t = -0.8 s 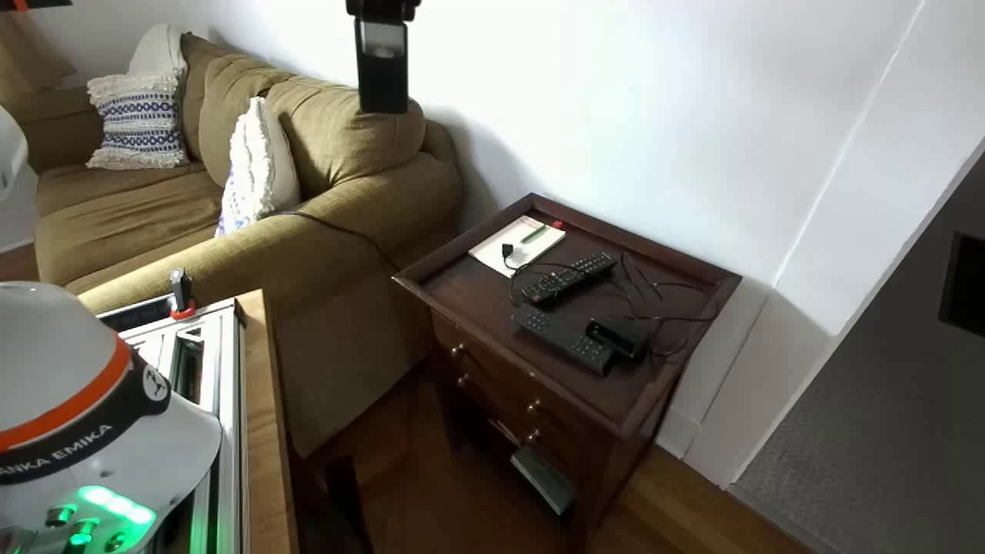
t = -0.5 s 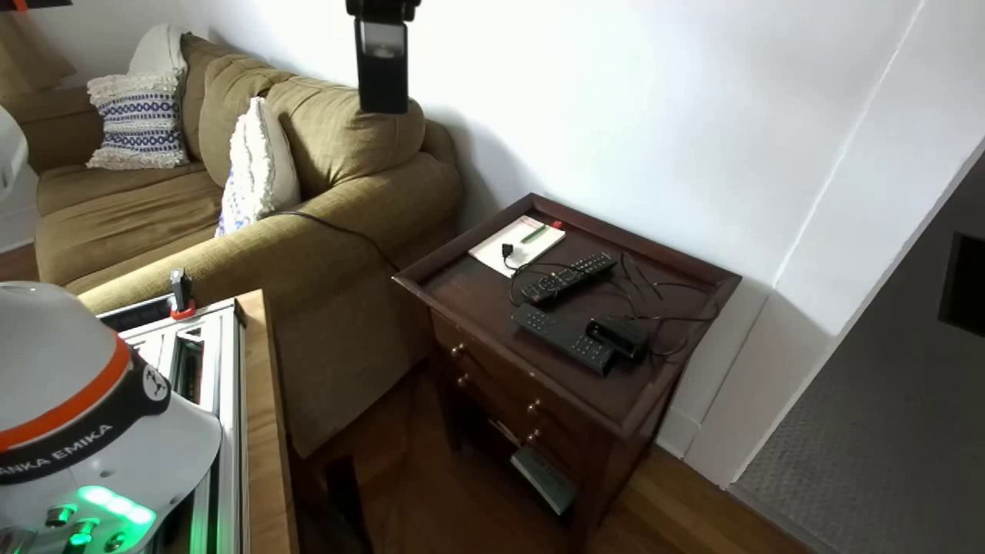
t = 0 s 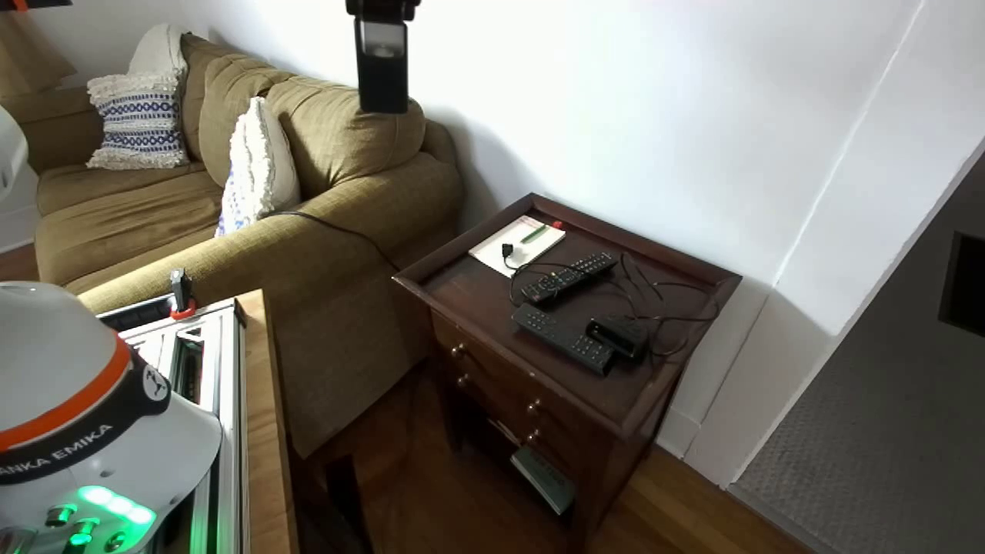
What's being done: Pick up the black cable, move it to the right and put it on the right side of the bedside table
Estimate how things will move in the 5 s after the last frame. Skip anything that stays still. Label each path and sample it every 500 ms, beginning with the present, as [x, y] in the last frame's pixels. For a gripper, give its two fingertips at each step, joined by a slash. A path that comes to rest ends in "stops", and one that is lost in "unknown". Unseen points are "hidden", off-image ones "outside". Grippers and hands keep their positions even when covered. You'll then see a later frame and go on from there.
gripper: [386, 112]/[378, 77] [415, 111]/[397, 81] [454, 156]/[447, 134] [456, 213]/[474, 192] [470, 244]/[492, 224] [474, 243]/[496, 224] [495, 257]/[519, 235] [513, 267]/[534, 243] [518, 277]/[538, 254] [524, 280]/[538, 265] [534, 270]/[536, 268]

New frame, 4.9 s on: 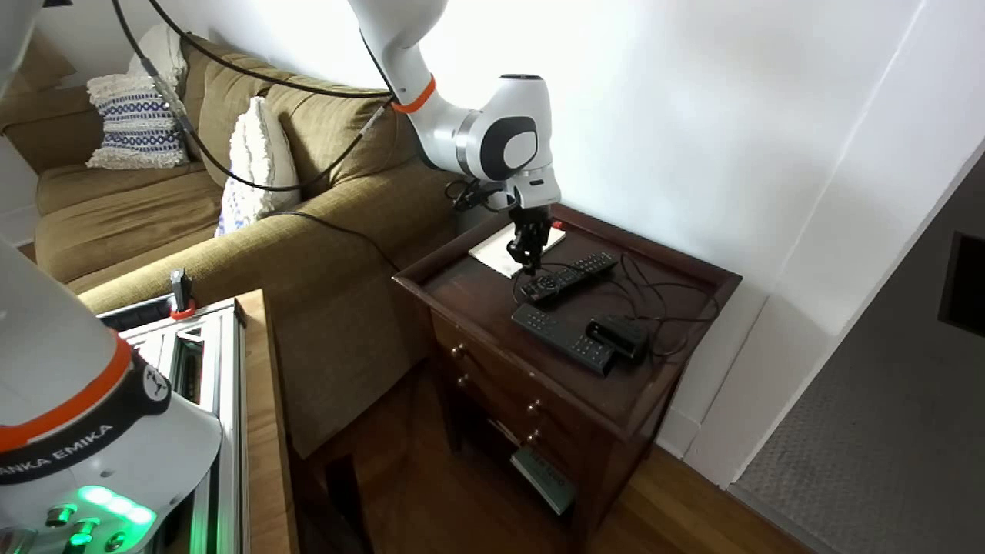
black cable: [630, 297] [631, 294] [633, 291] [642, 293] [662, 304] [670, 312] stops
gripper: [532, 274]/[537, 268] [533, 261]/[535, 259] [538, 244]/[540, 243] [583, 243]/[585, 241] [618, 266]/[621, 265] [626, 273]/[629, 272] [633, 271]/[637, 270] [629, 286]/[632, 285] [622, 282]/[648, 273] [618, 250]/[659, 228] [566, 217]/[595, 189]

